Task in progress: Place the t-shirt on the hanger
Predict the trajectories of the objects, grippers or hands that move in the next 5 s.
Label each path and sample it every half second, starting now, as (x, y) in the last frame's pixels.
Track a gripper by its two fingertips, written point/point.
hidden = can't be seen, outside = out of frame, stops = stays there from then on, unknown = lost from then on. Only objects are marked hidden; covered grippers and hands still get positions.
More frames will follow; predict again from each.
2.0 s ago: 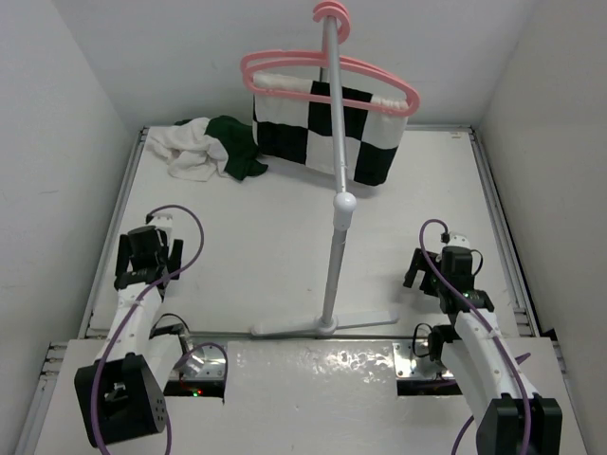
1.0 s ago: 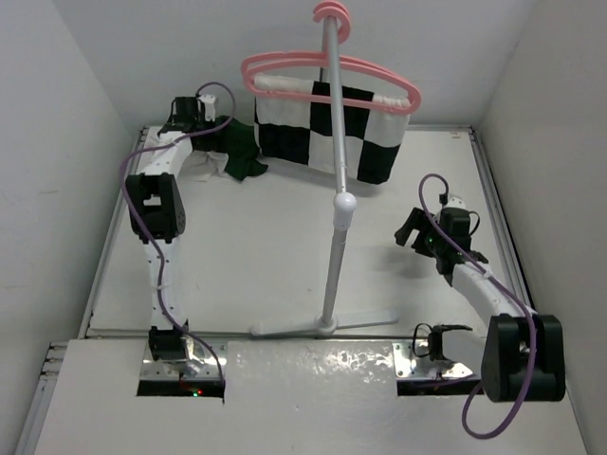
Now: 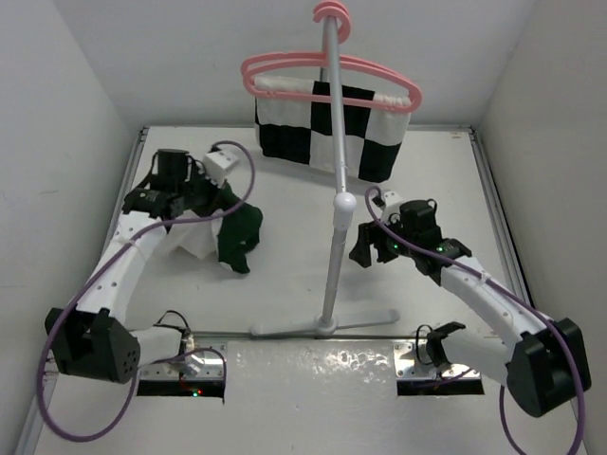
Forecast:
white and green t-shirt: (212, 227) (258, 256) (259, 257) (263, 239) (265, 207) (266, 231) (263, 249) (260, 266) (258, 276) stops
robot's left gripper: (221, 202)/(223, 203) (222, 188)/(239, 202) (210, 247)/(225, 262) (219, 229)/(220, 230) (193, 186)/(195, 188) (191, 231)/(201, 252) (231, 202)/(244, 214) (219, 243)/(220, 244) (229, 168)/(244, 191) (263, 191)/(274, 206) (255, 193)/(268, 210)
robot's right gripper: (350, 254)/(372, 245) (318, 242)/(339, 231) (309, 239)/(328, 230) (311, 207)/(311, 207) (331, 200)/(331, 200) (359, 245)/(374, 239) (334, 235)/(354, 229) (355, 257)/(356, 257) (334, 234)/(353, 224) (367, 216)/(387, 209) (401, 122)/(425, 109)

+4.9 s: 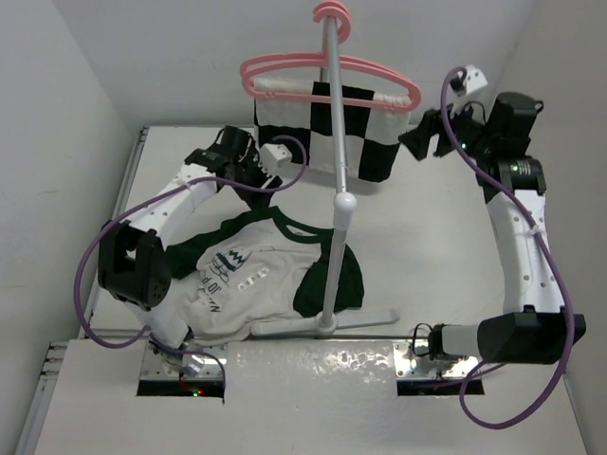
pink hanger: (330, 75) (329, 76) (325, 75) (329, 76) (329, 78) (326, 78) (326, 79) (321, 81) (321, 81) (328, 88) (338, 97)
robot's left gripper: (256, 188)/(269, 205) (248, 205)/(261, 221) (246, 205)/(260, 222) (246, 204)/(260, 222) (245, 208)/(259, 226) (243, 209)/(257, 227) (242, 209)/(256, 228) (240, 208)/(254, 227) (238, 205)/(253, 225) (231, 200)/(246, 220) (230, 201)/(246, 221)
robot's right gripper: (400, 137)/(424, 125) (391, 78)/(414, 66) (386, 102)/(403, 93) (390, 110)/(407, 101) (393, 119)/(410, 109) (386, 128)/(399, 121) (367, 117)/(378, 110) (361, 118)/(361, 117) (364, 113)/(365, 113) (371, 136)/(372, 135) (380, 124)/(381, 123)

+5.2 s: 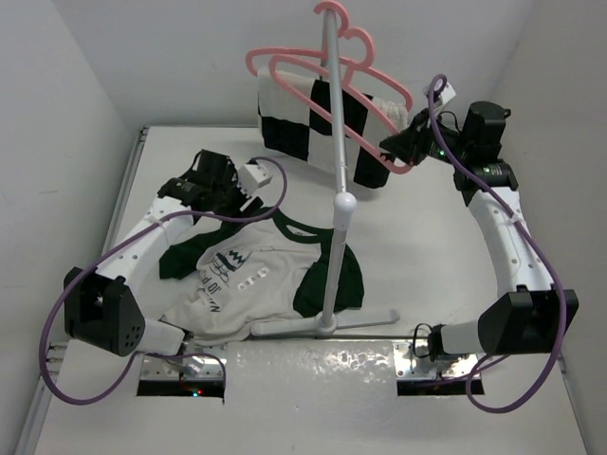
pink hanger: (343, 101) (333, 144) (337, 161) (333, 173) (326, 184) (322, 188) (319, 191) (317, 197) (313, 207) (321, 224) (343, 227)
robot's left gripper: (229, 200)/(245, 220) (249, 125)/(266, 154) (290, 135)/(297, 165) (285, 145)/(287, 170) (283, 148)/(285, 180) (285, 182)/(285, 185) (278, 195)/(278, 197) (277, 198)/(277, 200) (274, 194)/(274, 198) (279, 183)/(281, 197) (267, 155)/(277, 167)
robot's right gripper: (381, 142)/(381, 141) (375, 179)/(376, 179) (372, 197)/(372, 197) (372, 208)/(372, 208) (370, 213)/(370, 212) (370, 216)/(371, 215) (353, 212)/(369, 188) (331, 207)/(340, 185) (323, 205)/(324, 204) (328, 229)/(328, 228) (353, 225)/(354, 224)

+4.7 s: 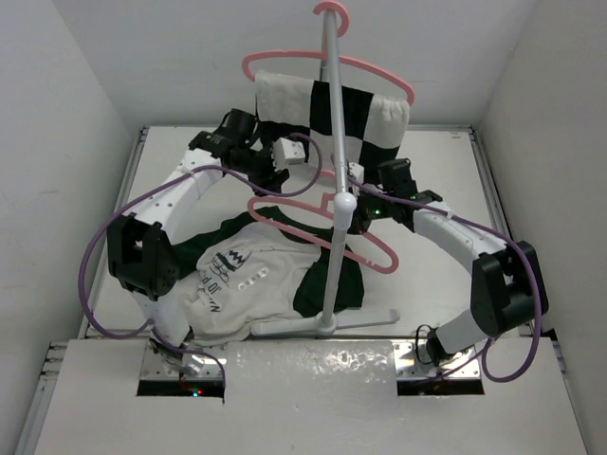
pink hanger: (324, 226) (353, 227) (365, 235) (354, 236) (345, 230) (340, 224) (339, 223) (338, 222) (338, 222) (329, 222) (318, 217)
robot's left gripper: (278, 177)/(281, 192) (266, 174)/(276, 182) (276, 204)/(285, 210) (273, 209)/(274, 210) (273, 196)/(274, 197) (267, 214)/(268, 215) (263, 203)/(264, 205) (268, 200)/(269, 201) (269, 196)/(270, 197) (280, 192)/(281, 193) (289, 204)/(290, 205)
robot's right gripper: (332, 229)/(332, 228) (358, 230)/(358, 229) (367, 237)/(368, 237) (361, 241)/(362, 240) (346, 233)/(347, 233) (345, 222)/(346, 221) (345, 229)/(346, 228) (343, 228)/(343, 227) (344, 228)/(344, 227) (333, 224)/(333, 223) (321, 219)/(321, 219)

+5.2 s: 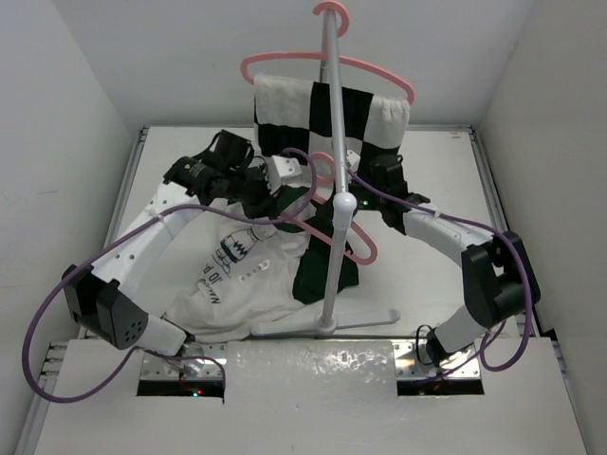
pink hanger: (313, 210) (311, 207) (315, 212) (315, 213) (311, 208) (302, 198) (298, 192) (300, 193) (302, 197) (298, 201) (295, 201)
robot's left gripper: (280, 213)/(281, 215) (246, 150)/(254, 171) (276, 168)/(276, 189) (291, 194)/(290, 204) (289, 204)/(289, 208) (272, 208)/(274, 211) (279, 202)/(281, 205) (281, 202)/(284, 205) (270, 213)/(271, 216) (262, 200)/(263, 204) (257, 205)/(257, 208)
robot's right gripper: (317, 212)/(318, 211) (315, 209)/(315, 208) (316, 216)/(317, 215) (315, 217)/(315, 216) (313, 217)/(314, 216) (336, 190)/(364, 184) (319, 220)/(336, 222) (314, 218)/(320, 221) (359, 210)/(360, 210) (370, 202)/(371, 202) (375, 202)/(376, 202)

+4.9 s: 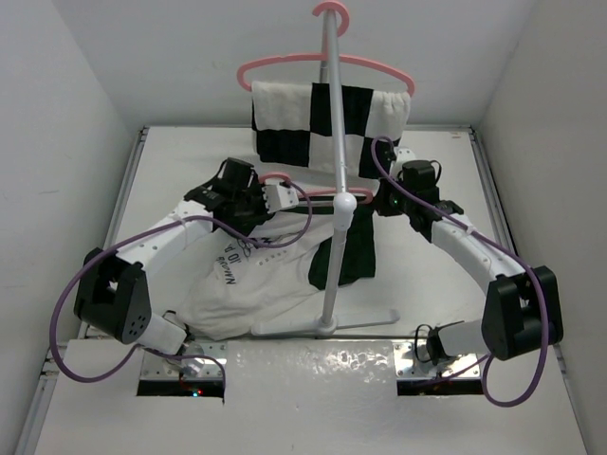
white and green t-shirt: (273, 262) (273, 261) (276, 258) (278, 259) (278, 259) (278, 257) (283, 250) (307, 248) (326, 228) (355, 204) (353, 232)
pink hanger: (295, 200) (294, 204) (297, 202) (298, 209) (298, 210) (300, 209) (304, 201) (326, 196) (358, 169) (389, 151) (356, 191)
robot's left gripper: (257, 204)/(258, 208) (249, 207)/(249, 210) (256, 203)/(256, 207) (261, 202)/(261, 205) (267, 208)/(267, 212) (271, 209)/(271, 213) (272, 186)/(275, 201) (232, 151)/(256, 172) (259, 176)/(280, 202) (248, 123)/(276, 153) (281, 166)/(305, 186)
robot's right gripper: (375, 201)/(376, 201) (368, 194)/(369, 194) (347, 194)/(348, 193) (328, 208)/(340, 181) (315, 218)/(320, 196) (307, 219)/(310, 207) (317, 215)/(317, 213) (343, 210)/(344, 209) (373, 185)/(375, 184) (406, 167)/(408, 166) (364, 209)/(365, 208)

